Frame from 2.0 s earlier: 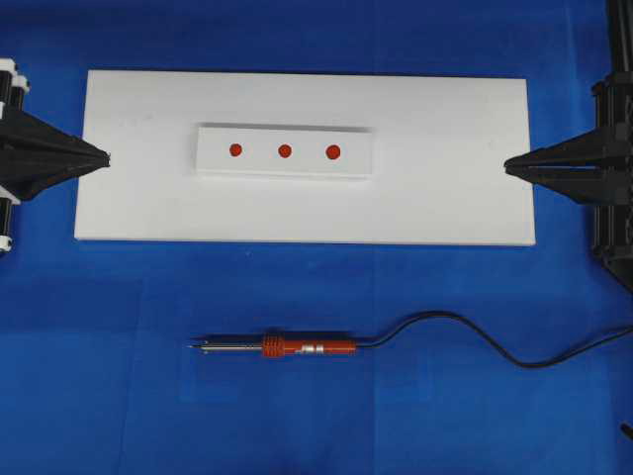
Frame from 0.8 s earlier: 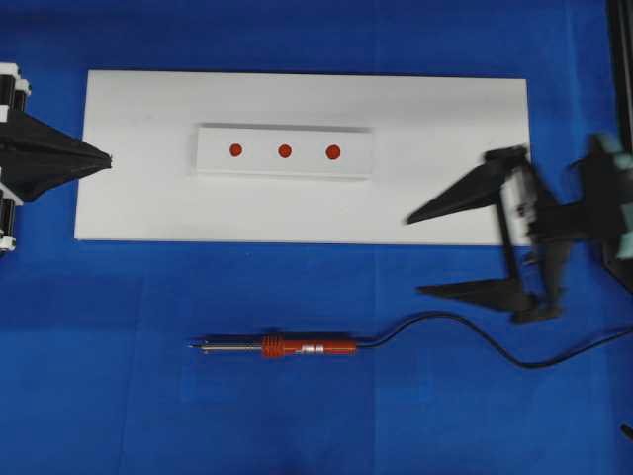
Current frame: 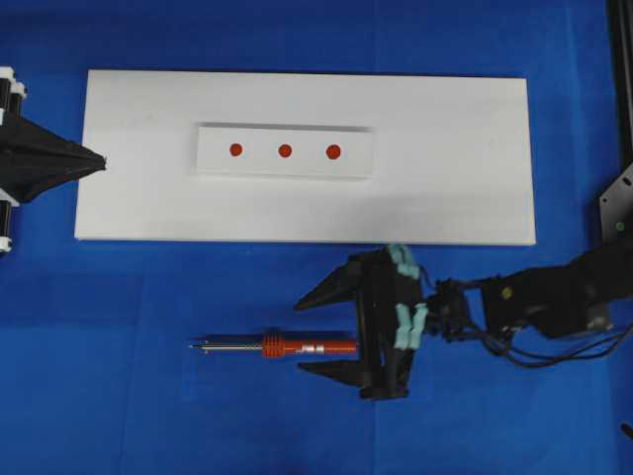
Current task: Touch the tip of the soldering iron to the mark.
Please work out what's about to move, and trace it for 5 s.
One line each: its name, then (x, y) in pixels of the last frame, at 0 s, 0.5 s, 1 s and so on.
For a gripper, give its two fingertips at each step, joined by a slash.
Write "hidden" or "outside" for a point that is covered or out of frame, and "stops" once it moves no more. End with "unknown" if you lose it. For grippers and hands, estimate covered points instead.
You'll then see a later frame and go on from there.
orange soldering iron: (274, 347) (274, 347) (276, 347) (282, 338) (291, 278) (300, 219) (312, 148) (325, 120) (337, 122) stops
robot's right gripper: (306, 371)/(306, 304) (292, 386)/(297, 326) (295, 358)/(296, 350) (305, 353)/(305, 344) (323, 341)/(323, 331) (322, 270)/(322, 261) (338, 146)/(339, 137) (344, 130)/(345, 122) (362, 129)/(363, 120) stops

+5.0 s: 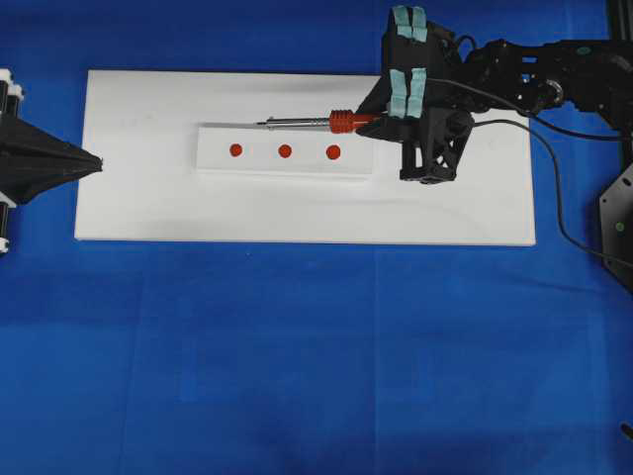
orange soldering iron: (341, 122) (323, 137) (316, 147) (315, 147) (315, 148) (315, 148) (315, 135) (315, 118) (342, 117) (369, 117) (384, 118)
robot's right gripper: (364, 132)/(365, 123) (343, 146)/(344, 138) (336, 154)/(337, 147) (335, 156)/(336, 148) (334, 157)/(335, 149) (335, 157)/(336, 149) (333, 155)/(334, 147) (338, 126)/(339, 117) (354, 124)/(355, 115) (405, 127)/(406, 119) (408, 127)/(409, 118)

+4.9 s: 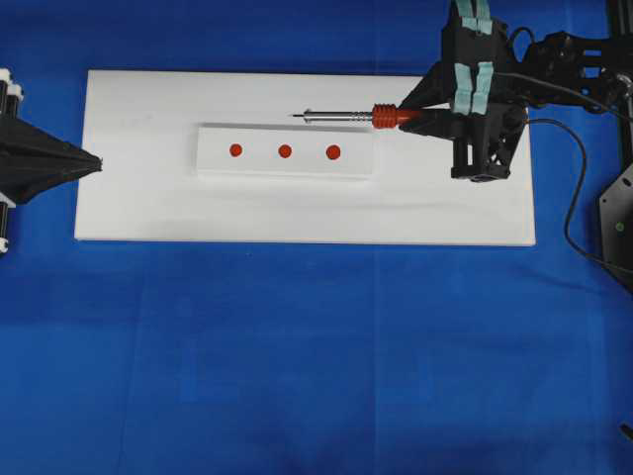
orange soldering iron: (385, 117) (383, 120) (381, 124) (375, 133) (369, 141) (364, 148) (363, 148) (363, 148) (363, 137) (363, 115) (367, 106)
robot's right gripper: (408, 127)/(409, 118) (408, 127)/(409, 118) (403, 136)/(404, 127) (390, 155)/(390, 147) (385, 158)/(385, 150) (384, 157)/(385, 150) (383, 158)/(384, 150) (383, 158)/(384, 150) (382, 156)/(382, 148) (385, 124)/(385, 115) (389, 116)/(390, 107)

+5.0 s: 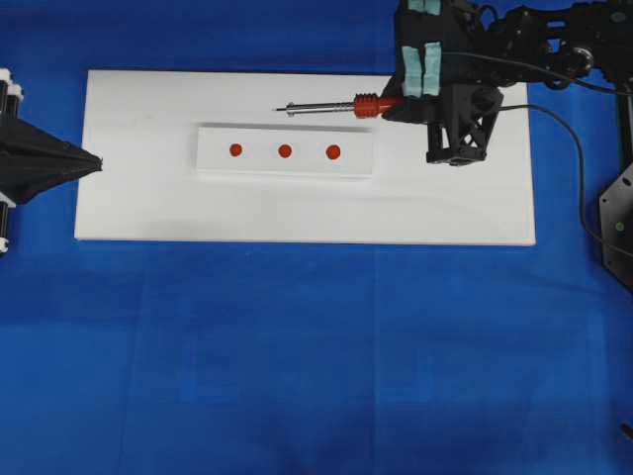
orange soldering iron: (367, 106) (412, 116) (435, 117) (434, 119) (430, 122) (426, 125) (415, 138) (411, 147) stops
robot's right gripper: (389, 116)/(390, 107) (433, 125)/(433, 116) (459, 128)/(460, 119) (459, 128)/(460, 119) (452, 133)/(453, 125) (451, 133)/(452, 124) (434, 150)/(435, 142) (433, 157)/(434, 150) stops

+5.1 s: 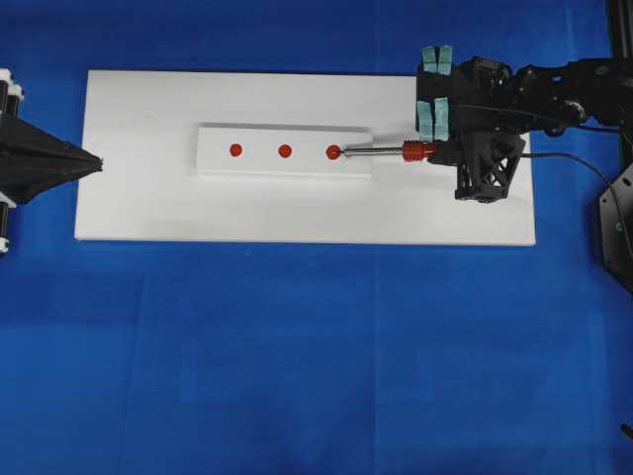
orange soldering iron: (413, 150) (409, 129) (413, 119) (410, 182) (404, 261) (397, 323) (321, 314) (279, 320) (270, 322) (273, 328) (274, 332)
robot's right gripper: (434, 162)/(435, 154) (429, 144)/(430, 136) (437, 128)/(438, 119) (437, 136)/(438, 128) (435, 250)/(435, 241) (424, 330)/(422, 321) (350, 321)/(349, 312) (303, 328)/(302, 319) (290, 331)/(290, 323) (293, 339)/(294, 331) (292, 358)/(295, 316)

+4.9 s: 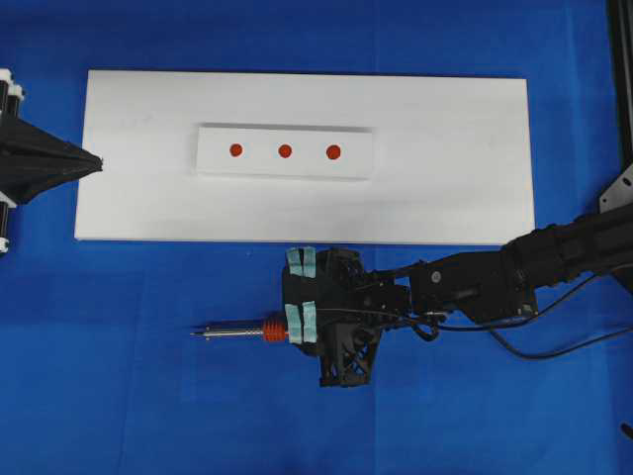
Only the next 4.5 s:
robot's right gripper: (293, 346)/(294, 327) (292, 374)/(297, 311) (300, 372)/(299, 301) (297, 232)/(309, 167) (331, 163)/(348, 100) (453, 147)/(470, 81) (517, 172)/(531, 110) (521, 183)/(533, 123) stops

